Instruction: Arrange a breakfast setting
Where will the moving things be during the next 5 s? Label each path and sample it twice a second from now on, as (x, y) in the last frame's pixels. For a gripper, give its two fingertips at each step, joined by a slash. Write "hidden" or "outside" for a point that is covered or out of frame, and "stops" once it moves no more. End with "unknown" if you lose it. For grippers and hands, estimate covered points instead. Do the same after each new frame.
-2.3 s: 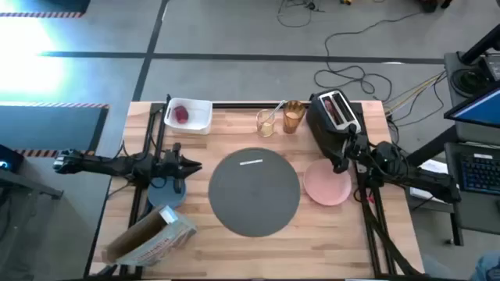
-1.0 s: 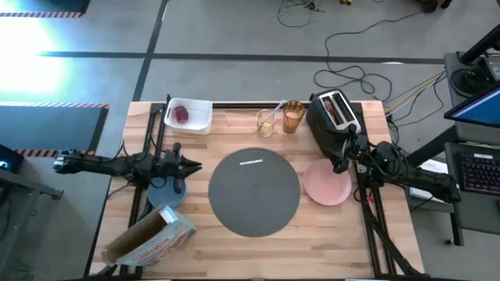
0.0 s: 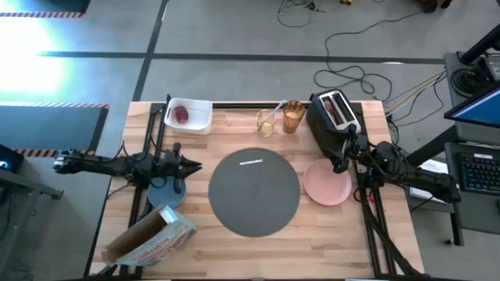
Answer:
robot's left gripper: (202, 165)/(202, 167) (202, 165)/(202, 167) (202, 165)/(202, 167) (202, 165)/(202, 167) (202, 165)/(202, 167) (202, 165)/(202, 167) (202, 164)/(202, 166) (199, 151)/(200, 153) (207, 147)/(207, 149) (215, 144)/(216, 147) (215, 141)/(217, 144)

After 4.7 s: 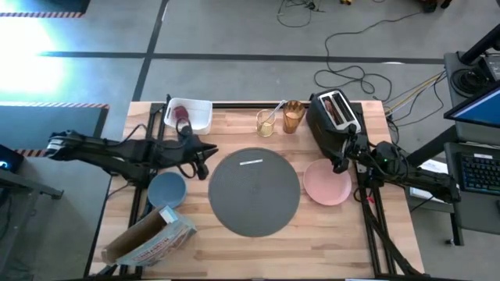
white plastic container: (188, 116) (188, 116) (188, 116) (188, 116) (188, 116) (189, 116) (192, 117) (205, 124) (217, 131) (230, 145) (243, 161)
robot's left gripper: (218, 146)/(219, 148) (213, 138)/(217, 143) (212, 136)/(218, 143) (206, 129)/(211, 135) (207, 123)/(211, 128) (205, 122)/(210, 127) (204, 129)/(206, 131) (209, 137)/(210, 137) (229, 153)/(229, 153) (236, 175)/(236, 175) (247, 194)/(247, 194)

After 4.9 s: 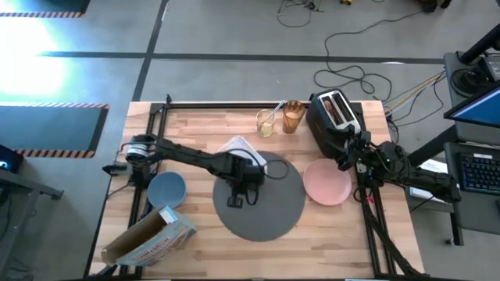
white plastic container: (241, 159) (251, 168) (257, 177) (260, 186) stops
dark red food piece: hidden (242, 171) (244, 175) (246, 183) hidden hidden hidden (246, 183) stops
round gray placemat: (259, 196) (264, 201) (267, 205) stops
robot's left gripper: (245, 190)/(245, 190) (251, 203)/(251, 203) (259, 213)/(259, 213) (258, 214)/(257, 216) (255, 210)/(252, 216) (254, 190)/(252, 195) (248, 189)/(248, 195) (245, 195)/(247, 201) (245, 194)/(247, 200) (242, 198)/(244, 204) (232, 208)/(233, 214)
robot's right gripper: (319, 144)/(322, 131) (323, 141)/(324, 129) (323, 138)/(324, 128) (325, 134)/(325, 125) (322, 137)/(324, 128) (321, 140)/(327, 133) (309, 161)/(311, 155) (309, 161)/(308, 150) (292, 169)/(293, 160) (290, 198)/(287, 182) (282, 215)/(276, 197)

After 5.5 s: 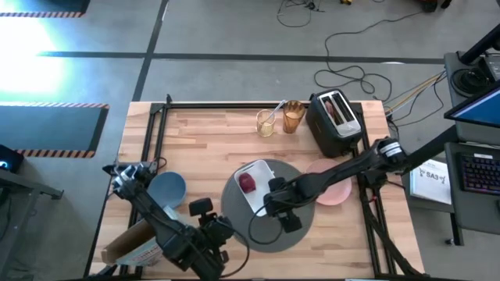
white plastic container: (260, 187) (260, 187) (269, 195) (280, 205) (292, 215) (329, 235) (354, 245) (358, 248) stops
dark red food piece: (246, 183) (246, 183) (256, 189) (268, 197) (280, 204) (319, 223) (343, 231) (346, 233) stops
robot's left gripper: (224, 220)/(226, 226) (226, 221)/(228, 227) (227, 219)/(229, 226) (227, 219)/(229, 225) (229, 217)/(230, 223) (232, 210)/(234, 217) (238, 211)/(241, 217) (241, 214)/(244, 220) stops
robot's right gripper: (278, 218)/(272, 201) (278, 212)/(276, 204) (276, 202)/(276, 200) (277, 204)/(277, 204) (298, 235)/(298, 235) (336, 272)/(336, 272) (368, 279)/(368, 279) outside outside outside outside

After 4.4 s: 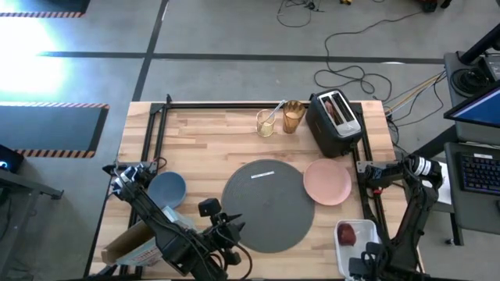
robot's left gripper: (242, 214)/(244, 221) (242, 214)/(245, 221) (241, 217)/(243, 224) (242, 218)/(244, 225) (224, 221)/(226, 228) (209, 207)/(212, 214) (215, 190)/(217, 196) (216, 188)/(218, 194) (212, 198)/(214, 204) (214, 213)/(216, 219) (209, 209)/(211, 216)
robot's right gripper: outside outside outside/(366, 279) (341, 261)/(341, 251) (337, 227)/(338, 218) (333, 209)/(335, 200) (338, 194)/(340, 184) (330, 188)/(332, 179) stops

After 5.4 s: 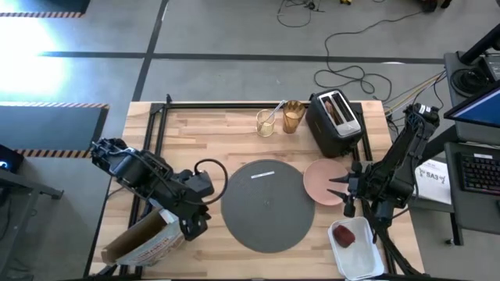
robot's left gripper: (208, 210)/(210, 216) (221, 197)/(223, 203) (226, 180)/(228, 186) (222, 172)/(229, 182) (211, 156)/(216, 166) (191, 180)/(200, 186) (167, 201)/(177, 206) (154, 212)/(163, 218) (160, 201)/(168, 208) (158, 206)/(167, 213) (146, 219)/(156, 226)

